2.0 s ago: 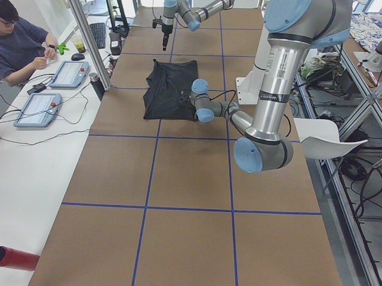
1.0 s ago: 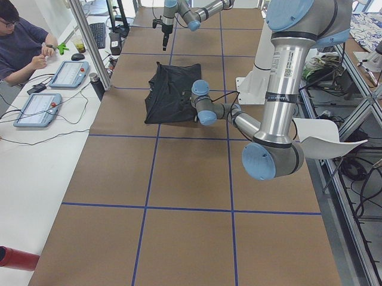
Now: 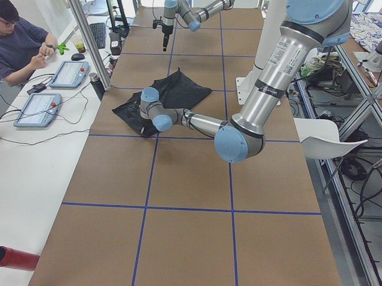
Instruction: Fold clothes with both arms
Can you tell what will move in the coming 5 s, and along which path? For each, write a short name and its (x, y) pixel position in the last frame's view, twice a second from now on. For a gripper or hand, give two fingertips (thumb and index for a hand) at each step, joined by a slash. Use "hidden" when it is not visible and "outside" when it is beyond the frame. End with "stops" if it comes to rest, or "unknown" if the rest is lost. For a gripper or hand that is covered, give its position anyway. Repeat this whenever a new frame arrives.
black T-shirt: (163, 102) (158, 105) (154, 107) (154, 106) (155, 105) (155, 105) (155, 105) (155, 105) (155, 105) (156, 105) (160, 104)
robot's left gripper: (139, 135)/(139, 134) (123, 138)/(123, 138) (114, 137)/(121, 130) (117, 143)/(127, 133) (120, 145)/(130, 134) stops
robot's right gripper: (165, 52)/(166, 46) (165, 52)/(166, 47) (165, 56)/(166, 50) (160, 68)/(161, 62) (159, 80)/(161, 73) (162, 85)/(164, 79) (165, 88)/(166, 83) (166, 88)/(167, 84) (166, 88)/(167, 85) (166, 86)/(166, 86) (171, 83)/(171, 83)

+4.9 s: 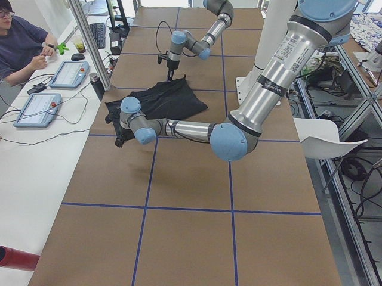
black T-shirt: (157, 105) (171, 97) (179, 94) (183, 94) (184, 94) stops
robot's left gripper: (121, 146)/(131, 134) (121, 145)/(131, 134) (121, 145)/(131, 134) (121, 145)/(131, 133) (121, 144)/(130, 132) (121, 144)/(131, 132) (121, 144)/(131, 133) (121, 144)/(131, 133) (123, 140)/(131, 129) (128, 137)/(136, 125) (129, 133)/(137, 121)
robot's right gripper: (169, 85)/(169, 84) (188, 77)/(188, 77) (204, 76)/(204, 76) (207, 77)/(206, 75) (204, 75)/(204, 69) (206, 82)/(205, 77) (206, 83)/(205, 80) (204, 81)/(204, 81) (205, 75)/(205, 75) (211, 72)/(211, 72) (210, 73)/(210, 70)

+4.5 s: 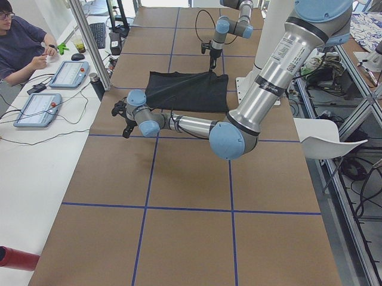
robot's left gripper: (128, 137)/(136, 125) (129, 133)/(137, 121) (150, 127)/(155, 113) (187, 116)/(188, 102) (212, 114)/(211, 100) (222, 113)/(220, 100) (224, 113)/(222, 101) (224, 112)/(222, 102) (224, 111)/(223, 102) stops
robot's right gripper: (211, 72)/(211, 72) (210, 73)/(210, 70) (206, 69)/(206, 62) (207, 66)/(207, 60) (209, 66)/(210, 60) stops

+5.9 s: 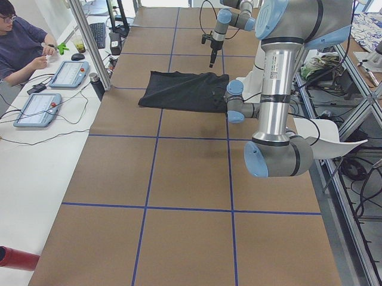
robot's left gripper: (226, 113)/(225, 106) (228, 113)/(227, 107) (228, 110)/(227, 109) (228, 110)/(227, 109) (228, 110)/(227, 109) (227, 110)/(227, 109) (227, 110)/(227, 109) (228, 110)/(227, 109) (228, 110)/(227, 109) (228, 109)/(227, 108) (229, 100)/(229, 100)
robot's right gripper: (211, 67)/(212, 61) (211, 67)/(212, 61) (212, 68)/(213, 62) (214, 74)/(215, 67) (213, 79)/(215, 73) (213, 81)/(214, 74) (212, 81)/(213, 75) (211, 81)/(213, 76) (211, 80)/(212, 78) (211, 78)/(211, 78) (214, 72)/(214, 72)

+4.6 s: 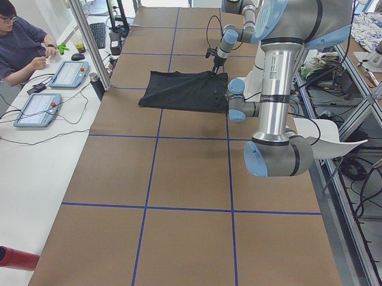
black T-shirt: (186, 91) (193, 87) (197, 86) (201, 85) (199, 84) (192, 82) (188, 82) (185, 82) (182, 82) (180, 82) (178, 82)
hand on the right: (46, 54)/(48, 58) (47, 55)/(50, 59) (47, 56)/(50, 61) (47, 57)/(51, 62) (48, 57)/(51, 63) (47, 57)/(51, 63) (48, 57)/(53, 63) (50, 57)/(55, 62) stops
robot's left gripper: (228, 107)/(228, 107) (232, 97)/(232, 97) (244, 85)/(243, 84) (234, 85)/(234, 84) (210, 81)/(210, 81) (187, 78)/(187, 77) (176, 78)/(176, 78) (169, 83)/(169, 82) (163, 88)/(163, 88) (161, 93)/(161, 93) (159, 92)/(158, 85)
robot's right gripper: (211, 78)/(211, 77) (217, 69)/(217, 69) (229, 59)/(229, 59) (220, 59)/(220, 59) (206, 62)/(206, 62) (201, 62)/(201, 62) (198, 61)/(198, 61) (190, 62)/(190, 62) (181, 66)/(182, 66) (178, 68)/(178, 67) (173, 67)/(176, 63)

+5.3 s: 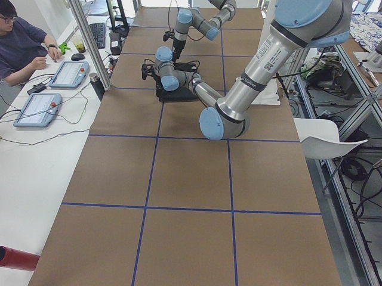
robot's left gripper: (158, 94)/(158, 81) (155, 103)/(157, 90) (155, 103)/(157, 91) (155, 103)/(157, 90) (155, 103)/(158, 90) (155, 103)/(158, 90) (155, 103)/(158, 90) (156, 105)/(158, 93) (155, 117)/(161, 106) (153, 154)/(159, 138) (160, 188)/(166, 170)
robot's right gripper: (173, 66)/(177, 59) (189, 76)/(191, 69) (191, 79)/(191, 78) (178, 82)/(178, 82) (168, 75)/(168, 75) (157, 65)/(157, 65) (153, 60)/(153, 60) (156, 60)/(157, 57) (167, 41)/(167, 33) (172, 22)/(171, 15) (180, 11)/(178, 5)

